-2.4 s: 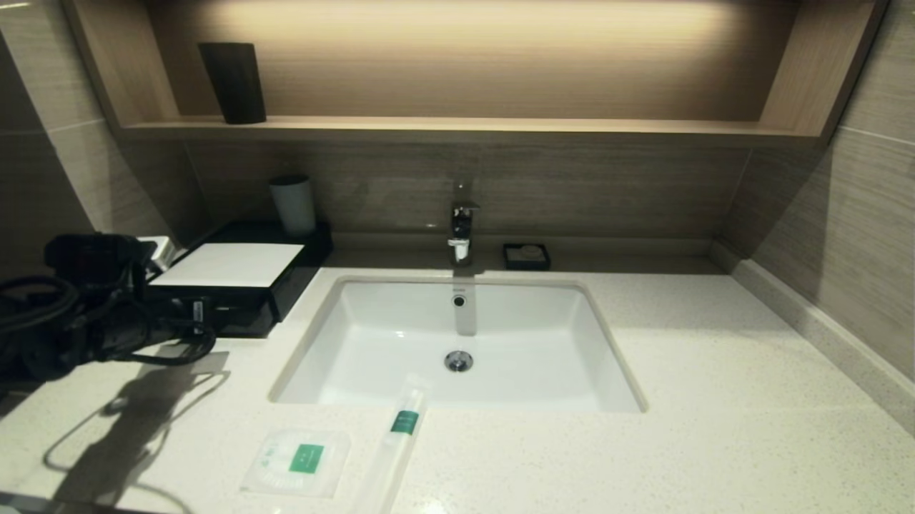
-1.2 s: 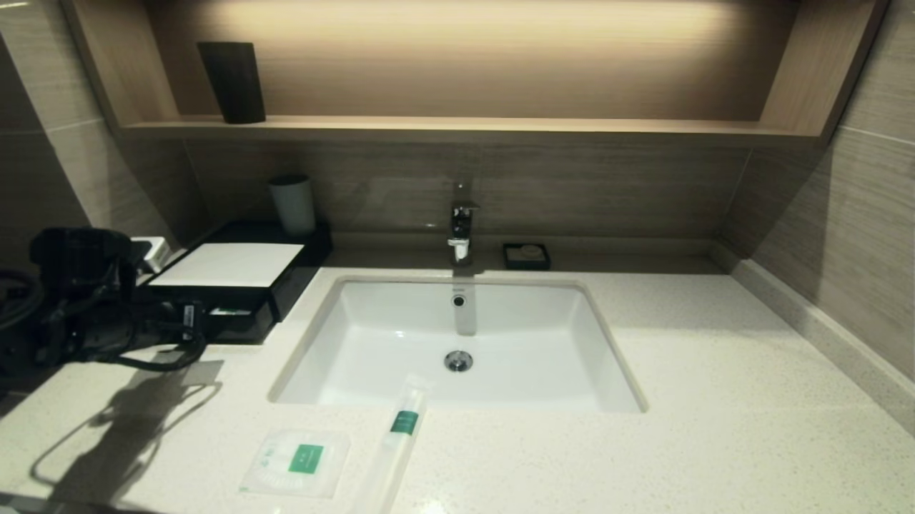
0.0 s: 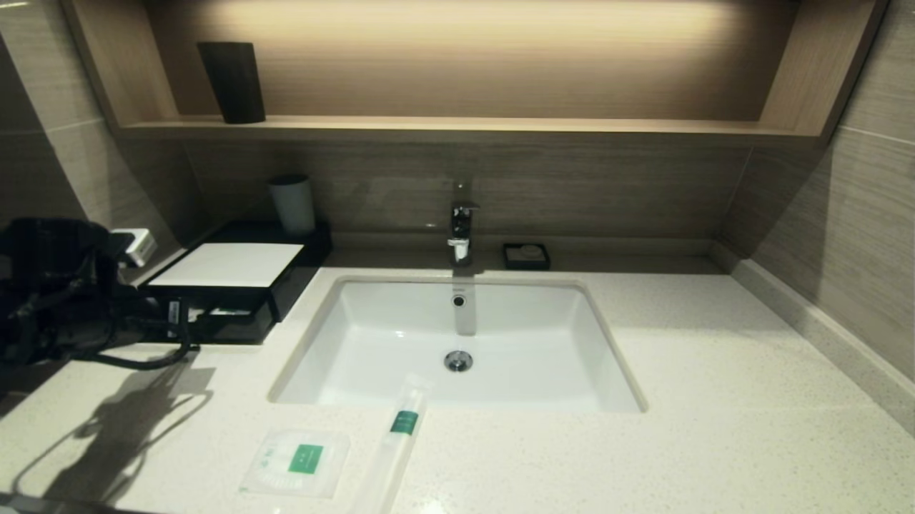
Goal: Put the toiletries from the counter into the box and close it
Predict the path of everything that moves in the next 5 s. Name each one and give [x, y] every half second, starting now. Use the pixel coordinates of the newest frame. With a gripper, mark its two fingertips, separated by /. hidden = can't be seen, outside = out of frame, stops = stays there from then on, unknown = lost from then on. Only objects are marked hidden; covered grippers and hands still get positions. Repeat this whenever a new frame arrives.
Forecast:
black box drawer: [213, 303] [212, 303] [212, 304] [211, 304] [211, 305] [210, 306] [208, 308] [206, 310] [204, 312] [201, 315] [197, 319]
robot's left gripper: [180, 317]/[182, 317] [187, 312]/[189, 312] [194, 312]/[196, 312] [198, 317]/[199, 317] [196, 321]/[198, 321] [194, 323]/[196, 323] [191, 325]/[193, 325] [187, 327]/[188, 327] [185, 332]/[186, 332] [183, 336]/[185, 336] [178, 341]/[180, 341]

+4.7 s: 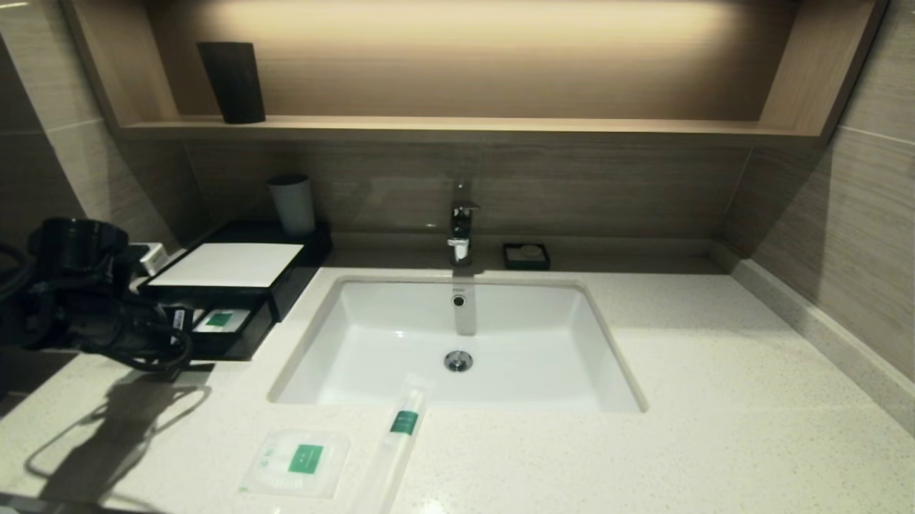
black box drawer: [200, 316] [196, 320] [190, 325] [187, 328] [184, 331] [183, 333] [183, 333] [183, 333] [183, 333] [183, 333] hidden
robot's left gripper: [182, 337]/[184, 337] [175, 344]/[177, 344] [171, 348]/[173, 348] [166, 353]/[168, 353] [160, 354]/[162, 354] [156, 344]/[158, 344] [141, 317]/[143, 317] [166, 306]/[168, 306] [226, 325]/[228, 325] [266, 364]/[268, 364] [316, 406]/[317, 407]

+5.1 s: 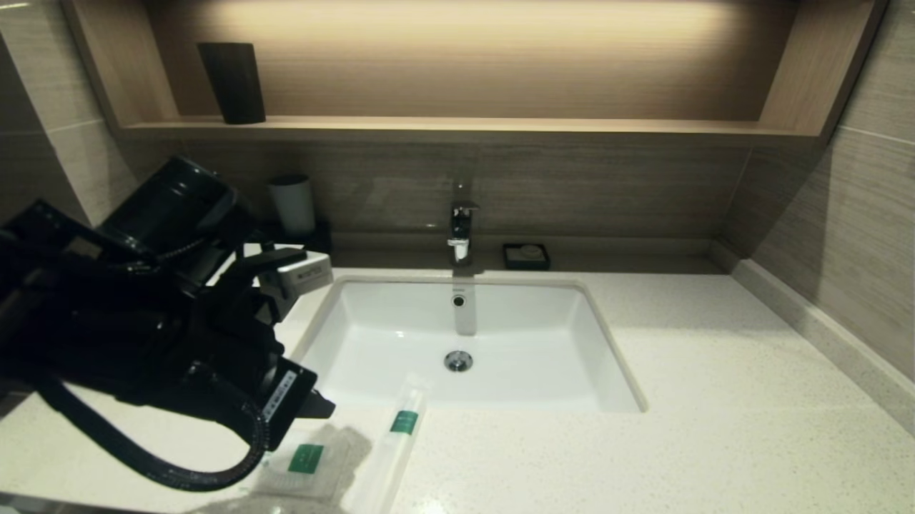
robot's left gripper: [326, 407]/[328, 409] [335, 408]/[364, 426] [341, 412]/[394, 449] [350, 414]/[411, 460] [352, 414]/[417, 462] [361, 416]/[433, 460] [356, 419]/[427, 464] [359, 427]/[430, 475] stops

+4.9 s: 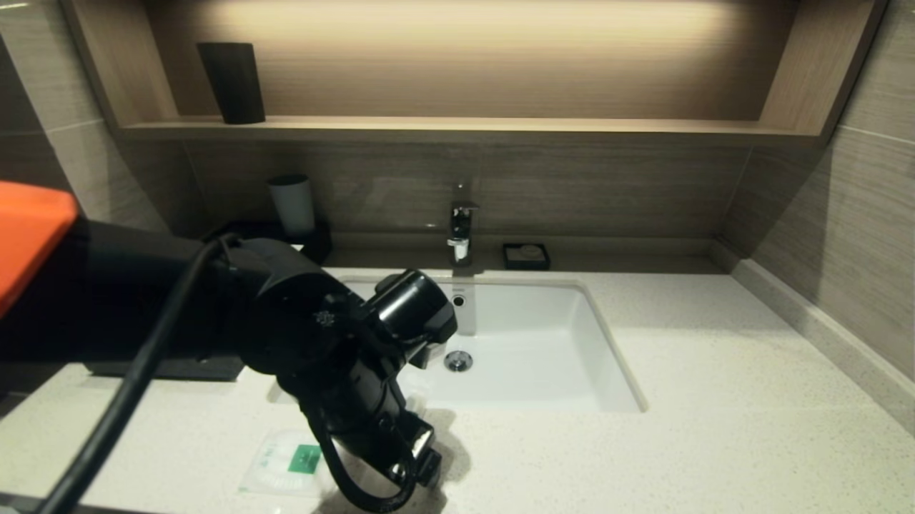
long toiletry packet with green label: [392, 453] [392, 453] [393, 453] [394, 450] [386, 437] [328, 384] [265, 333] [206, 299] [161, 294] [137, 296] [120, 304]
robot's left gripper: [361, 430]/[431, 479] [361, 427]/[430, 479] [368, 431]/[424, 471] [394, 448]/[396, 450] [394, 440]/[396, 441] [354, 380]/[356, 381] [268, 311]/[271, 311] [222, 287]/[225, 287] [173, 280]/[176, 280] [149, 285]/[152, 285] [133, 293]/[136, 293]

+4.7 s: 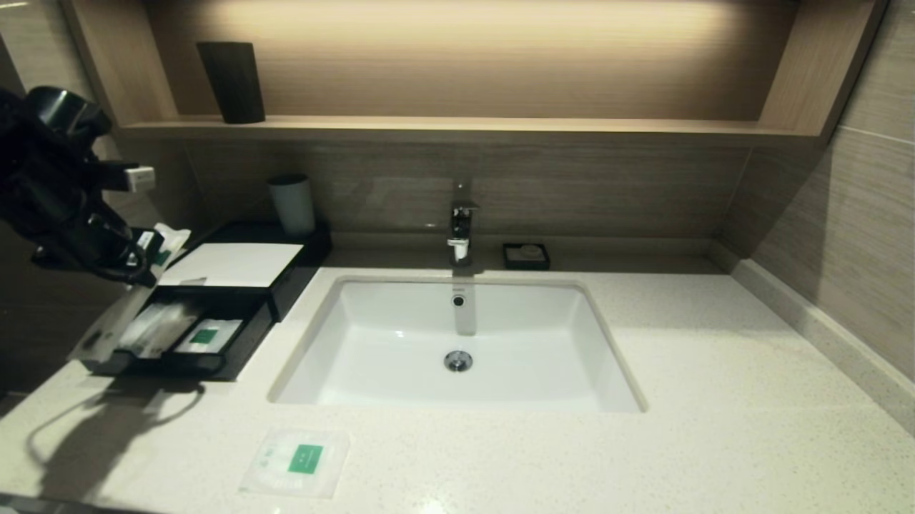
long toiletry packet with green label: [131, 297] [115, 308] [113, 323] [114, 340] [125, 350] [140, 350] [150, 350] [152, 348] [156, 344] stops
robot's left gripper: [144, 285]/[147, 286] [129, 299]/[131, 299] [128, 318]/[130, 318] [128, 334]/[131, 334] [132, 346]/[134, 347] [148, 348]/[150, 348] [165, 343]/[167, 344] [166, 341]/[168, 341] [174, 337]/[177, 337] [178, 333]/[180, 333] [164, 327]/[193, 331]

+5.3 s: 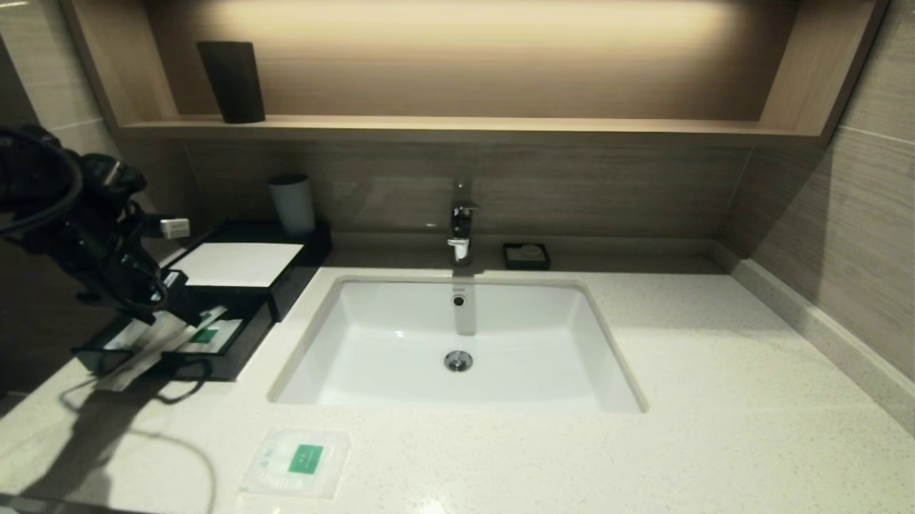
long toiletry packet with green label: [160, 346] [161, 346] [162, 346] [162, 346] [163, 346] [165, 343] [169, 340] [172, 336] [177, 335] stops
robot's left gripper: [152, 321]/[197, 326] [99, 315]/[167, 321] [62, 373]/[104, 375] [75, 393]/[77, 393] [86, 394]/[89, 394] [103, 395]/[105, 395] [119, 386]/[121, 386] [134, 371]/[136, 371] [149, 363]/[151, 363] [154, 356]/[157, 356] [164, 348]/[166, 348]

